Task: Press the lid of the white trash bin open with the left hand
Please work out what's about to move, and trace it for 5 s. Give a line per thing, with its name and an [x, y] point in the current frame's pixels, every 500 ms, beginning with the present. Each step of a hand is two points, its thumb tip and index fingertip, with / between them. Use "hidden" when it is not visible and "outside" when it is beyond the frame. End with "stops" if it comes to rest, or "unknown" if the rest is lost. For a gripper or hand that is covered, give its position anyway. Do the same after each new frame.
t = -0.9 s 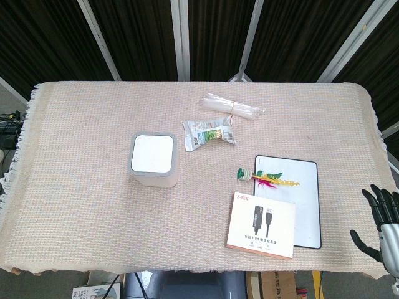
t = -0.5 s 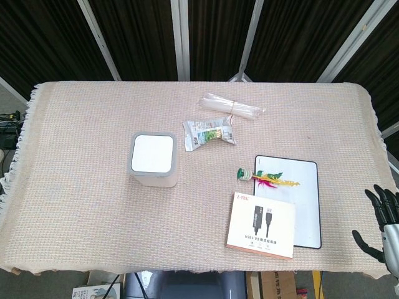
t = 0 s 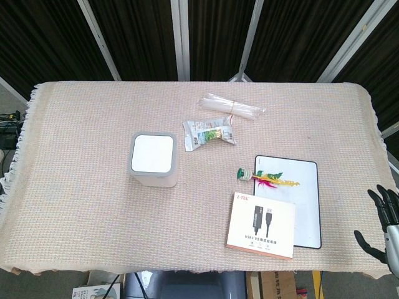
left robot hand: outside [4, 227]/[0, 186] [47, 191]/[55, 159] [85, 169]/[101, 145] [115, 173]/[130, 153] [131, 180]/[145, 162] [135, 182]/[149, 164] [115, 185]/[124, 157] [59, 206]/[57, 164] [19, 231]/[10, 189] [11, 232]/[0, 190]

